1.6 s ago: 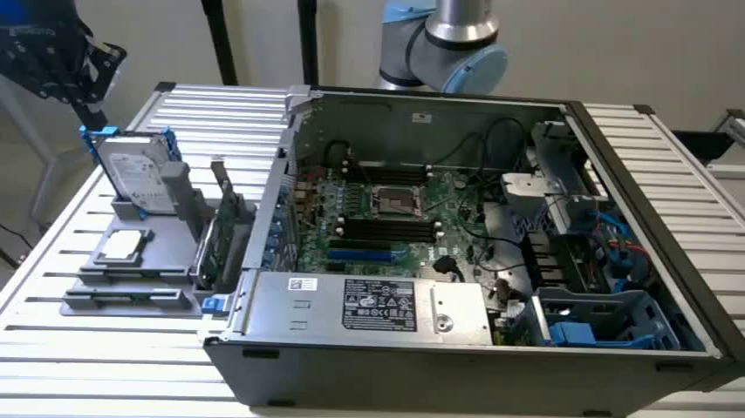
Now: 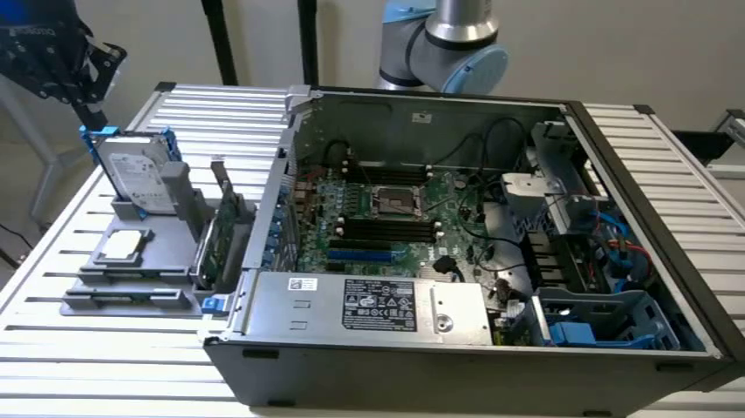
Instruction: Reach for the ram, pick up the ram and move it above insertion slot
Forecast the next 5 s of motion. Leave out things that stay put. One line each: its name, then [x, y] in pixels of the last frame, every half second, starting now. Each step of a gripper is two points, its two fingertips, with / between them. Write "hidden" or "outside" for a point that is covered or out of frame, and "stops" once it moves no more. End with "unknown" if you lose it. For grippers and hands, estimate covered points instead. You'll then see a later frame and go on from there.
gripper: [100, 124]/[99, 124] [95, 130]/[94, 130] [88, 140]/[88, 140] [82, 150]/[81, 150] [76, 159]/[76, 159] [72, 167]/[71, 167] [71, 174]/[70, 174] stops

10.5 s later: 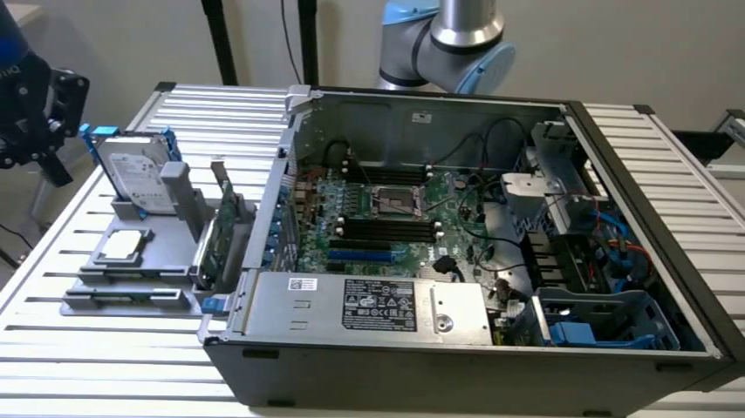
gripper: [63, 180]/[63, 180] [63, 180]/[62, 180] [62, 180]/[61, 181] [61, 181]/[61, 181] [61, 181]/[61, 182] [61, 182]/[61, 182] [62, 182]/[61, 183] [63, 182]/[62, 183] [64, 182]/[63, 184] [68, 176]/[58, 193] [72, 181]/[58, 205]

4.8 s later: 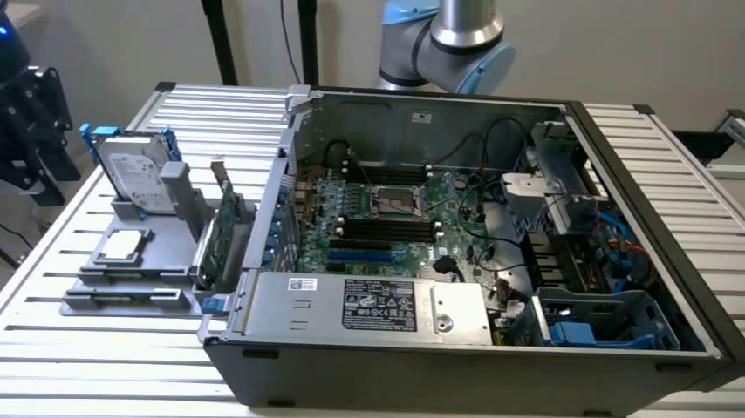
gripper: [71, 178]/[58, 200] [72, 188]/[59, 213] [74, 200]/[60, 225] [76, 209]/[62, 234] [79, 216]/[66, 241] [83, 223]/[70, 248] [86, 229]/[74, 255] [90, 235]/[78, 260] [94, 240]/[82, 265] [98, 245]/[87, 270] [102, 249]/[91, 274]

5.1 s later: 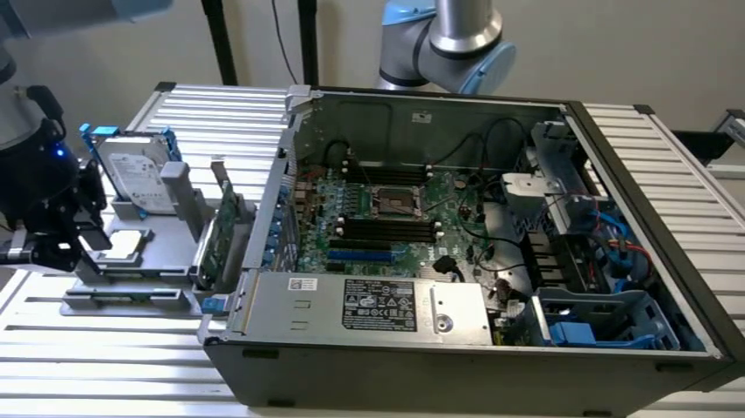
gripper: [102, 250]/[91, 275] [106, 255]/[95, 279] [110, 259]/[99, 283] [114, 263]/[103, 287] [117, 267]/[107, 291] [121, 271]/[111, 294] [124, 274]/[114, 298] [127, 278]/[118, 302] [130, 282]/[121, 306] stops

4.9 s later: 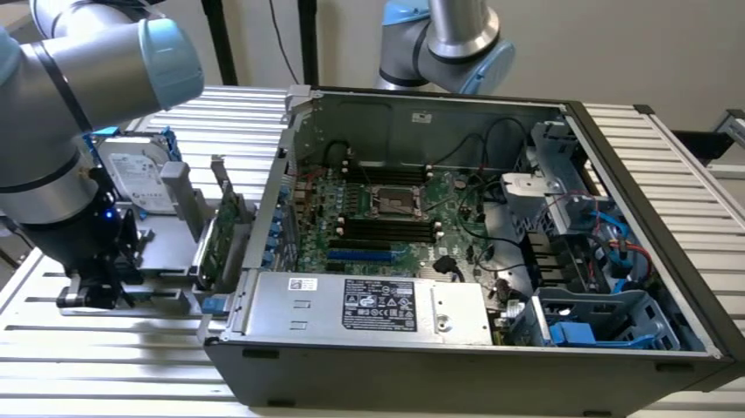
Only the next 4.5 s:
green RAM stick: [125, 297] [125, 297] [125, 297] [124, 297] [123, 295] [116, 286] [108, 276] [103, 266] [104, 254] [106, 245]
gripper: [133, 287]/[125, 310] [135, 287]/[126, 310] [133, 294]/[129, 303] [132, 297]/[131, 300] [131, 296]/[130, 299] [126, 289]/[125, 292] [119, 279]/[118, 282] [114, 268]/[113, 271] [112, 257]/[110, 260] [117, 245]/[116, 248]

